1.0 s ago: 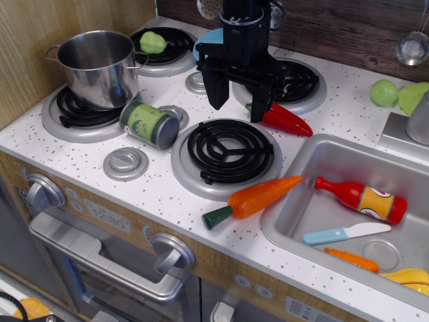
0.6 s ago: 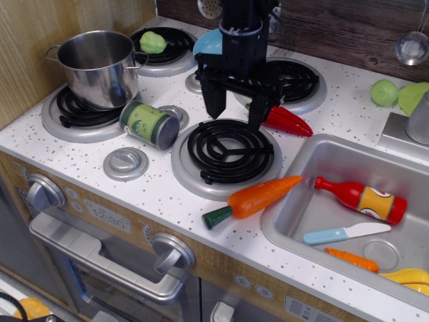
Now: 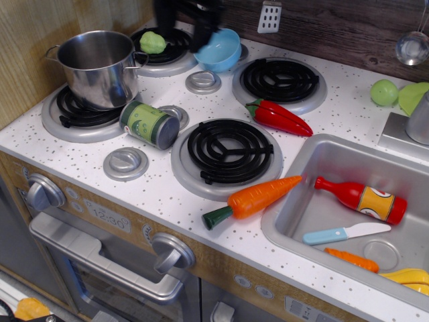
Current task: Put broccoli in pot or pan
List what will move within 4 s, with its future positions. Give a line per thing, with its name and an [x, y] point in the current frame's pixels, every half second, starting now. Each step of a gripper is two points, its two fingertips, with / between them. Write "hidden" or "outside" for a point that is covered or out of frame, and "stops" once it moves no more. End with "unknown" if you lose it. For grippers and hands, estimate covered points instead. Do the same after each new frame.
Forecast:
green toy broccoli: [153, 43] [153, 43] [153, 43] [152, 42] [147, 39] hidden hidden hidden [86, 72]
black gripper: [166, 38]/[195, 52] [139, 26]/[165, 45] [129, 21]/[152, 40] [137, 37]/[158, 54] [141, 35]/[156, 47] outside outside outside [97, 0]/[118, 18]

